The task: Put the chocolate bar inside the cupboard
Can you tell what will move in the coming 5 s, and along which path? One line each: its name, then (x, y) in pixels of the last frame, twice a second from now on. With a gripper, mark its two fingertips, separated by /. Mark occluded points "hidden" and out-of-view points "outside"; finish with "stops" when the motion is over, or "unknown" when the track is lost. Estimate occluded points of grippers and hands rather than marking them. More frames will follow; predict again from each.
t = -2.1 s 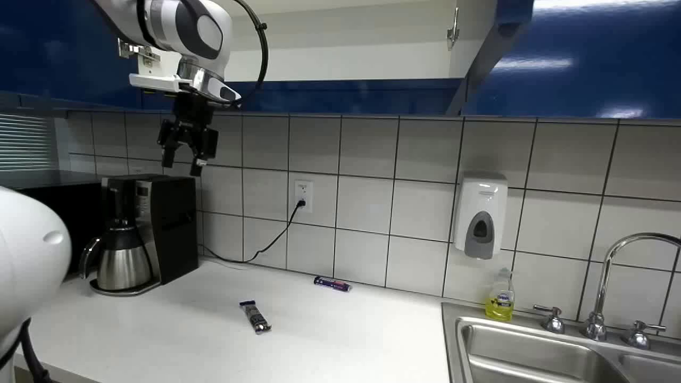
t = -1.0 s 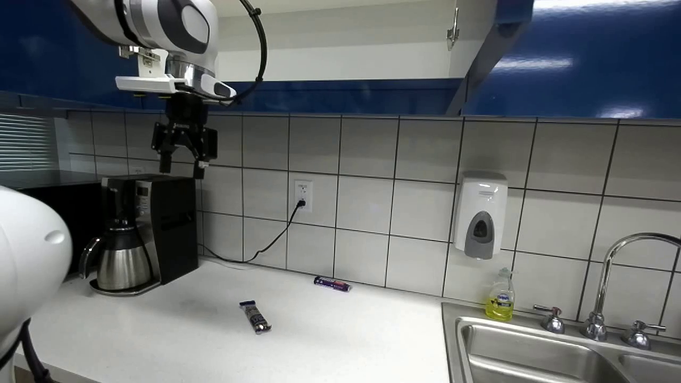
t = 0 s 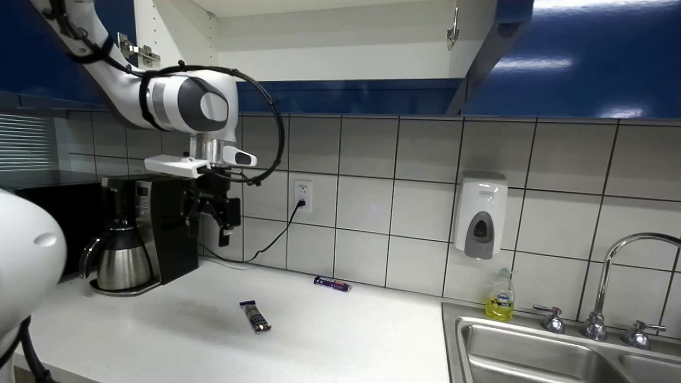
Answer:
gripper: (224, 245)/(194, 238) (252, 275)/(226, 266) (264, 292)/(240, 283) (265, 296)/(242, 287) (266, 295)/(243, 286) (266, 297)/(239, 290) (272, 295)/(241, 293) (270, 295)/(238, 296) (272, 298)/(240, 302) (272, 306)/(241, 311) (270, 312)/(239, 317)

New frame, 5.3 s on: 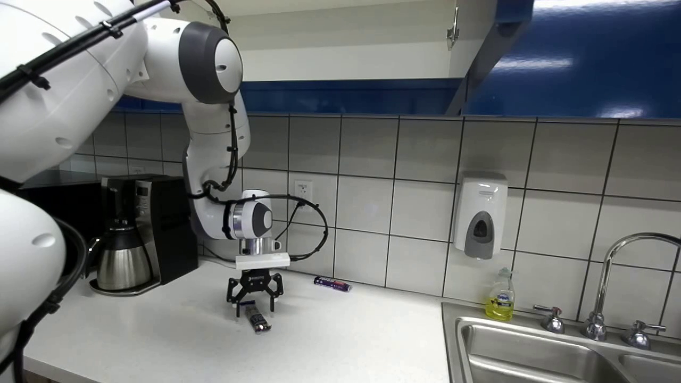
dark wrapped chocolate bar: (255, 317) (255, 317) (256, 317) (257, 314) (256, 299) (248, 291) (238, 289) (224, 289) (213, 283) (211, 250) (210, 201)
gripper: (271, 311)/(240, 316) (270, 313)/(240, 319) (262, 319)/(250, 322) (262, 318)/(251, 321) (262, 304)/(252, 306) (255, 295)/(244, 296) (244, 295)/(234, 293) (231, 295)/(220, 293) (219, 290)/(207, 288) (218, 254)/(206, 253) (214, 207)/(203, 205)

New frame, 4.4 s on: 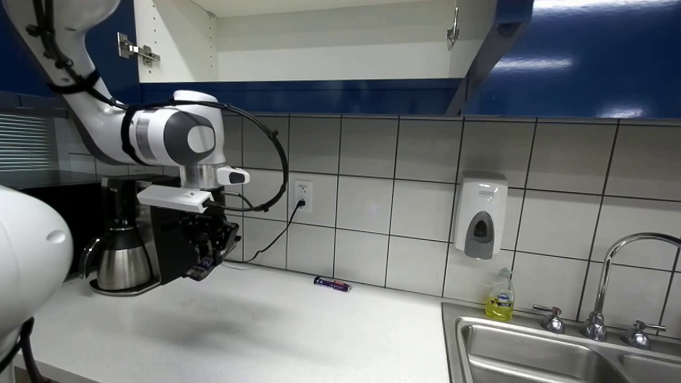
dark wrapped chocolate bar: (211, 261) (211, 210) (208, 168) (201, 144) (192, 114) (194, 78) (203, 64) (212, 52) (231, 64) (242, 78) (244, 82)
gripper: (218, 264)/(206, 263) (215, 216)/(203, 213) (212, 175)/(201, 173) (206, 149)/(195, 147) (197, 118)/(186, 116) (199, 85)/(189, 83) (206, 59)/(195, 57) (218, 59)/(209, 56) (236, 69)/(228, 67) (250, 79)/(243, 77) (265, 82)/(247, 78)

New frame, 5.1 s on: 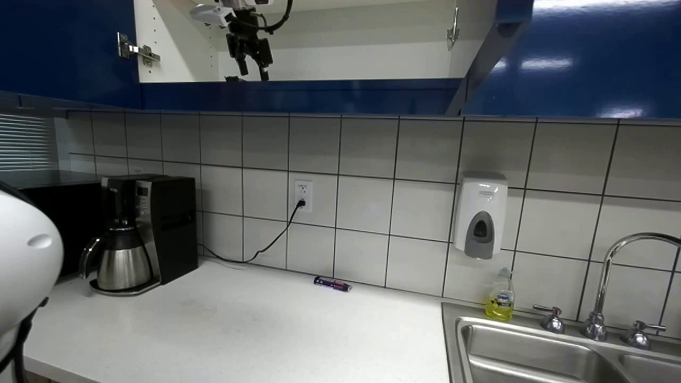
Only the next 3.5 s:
gripper: (266, 80)/(246, 76) (263, 75)/(242, 70) (248, 65)/(226, 60) (236, 57)/(212, 52) (227, 79)/(200, 72) (220, 149)/(194, 137) (213, 207)/(186, 196) (207, 238)/(177, 227)

